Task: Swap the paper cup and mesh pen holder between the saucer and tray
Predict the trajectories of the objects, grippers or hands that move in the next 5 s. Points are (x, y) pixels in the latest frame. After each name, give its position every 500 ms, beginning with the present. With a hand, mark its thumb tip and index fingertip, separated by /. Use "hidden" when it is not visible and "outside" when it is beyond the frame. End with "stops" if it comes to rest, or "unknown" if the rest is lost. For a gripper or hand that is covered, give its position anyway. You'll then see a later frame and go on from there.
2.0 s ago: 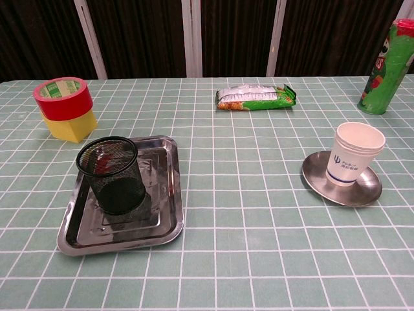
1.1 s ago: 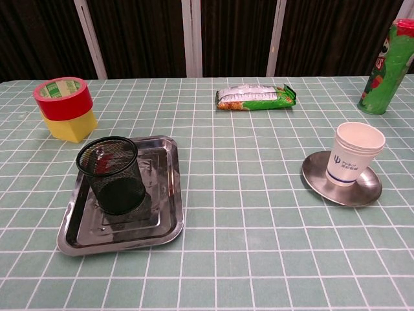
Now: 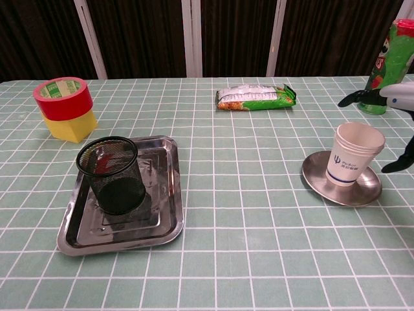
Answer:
white paper cup: (353, 154) (354, 155) (336, 142) (290, 127) (265, 132) stops
black mesh pen holder: (113, 175) (113, 175) (113, 175) (113, 175) (113, 175) (113, 175) (113, 175) (113, 175) (113, 175) (118, 167) (152, 161)
left robot hand: outside outside outside outside outside outside outside (38, 169)/(87, 104) (93, 195)/(137, 139) (111, 187)/(147, 142) (151, 176)/(181, 136)
right robot hand: (383, 170)/(340, 105) (361, 168)/(330, 128) (337, 152)/(318, 119) (289, 134)/(273, 102) (261, 147)/(233, 104) (315, 113)/(283, 50) outside outside outside outside outside

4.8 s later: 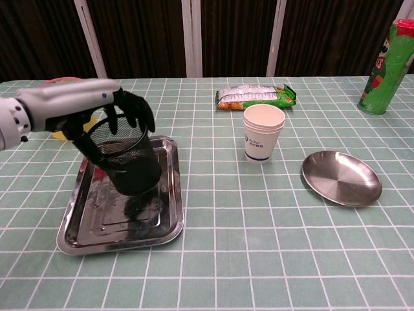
white paper cup: (263, 133) (263, 133) (263, 133) (263, 133) (263, 133) (263, 133) (260, 132) (251, 120) (178, 115) (117, 137) (110, 155)
black mesh pen holder: (125, 154) (191, 171) (245, 186) (251, 189) stops
left robot hand: (123, 170)/(153, 130) (192, 186)/(222, 145) (248, 198)/(280, 154) (252, 182)/(287, 128) (250, 125)/(277, 70) (263, 133)/(277, 88) (273, 141)/(283, 104) (269, 117)/(274, 97) (193, 111)/(202, 90) (129, 137)/(142, 116) (114, 165)/(138, 129)

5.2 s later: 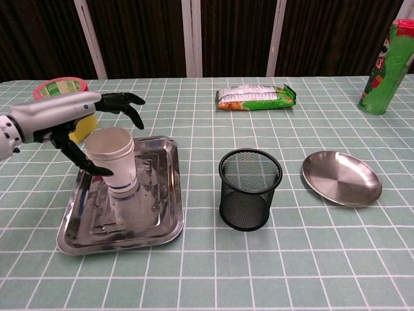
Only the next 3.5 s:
black mesh pen holder: (249, 189) (249, 189) (249, 189) (249, 189) (250, 187) (251, 181) (338, 133) (357, 150)
left robot hand: (112, 174)/(142, 128) (12, 127)/(35, 57) outside outside outside outside outside outside
right robot hand: outside outside (398, 173)/(344, 84) (320, 196)/(267, 118) (278, 203)/(233, 136) (264, 192)/(232, 142) (352, 140)/(321, 97) (371, 156)/(341, 115)

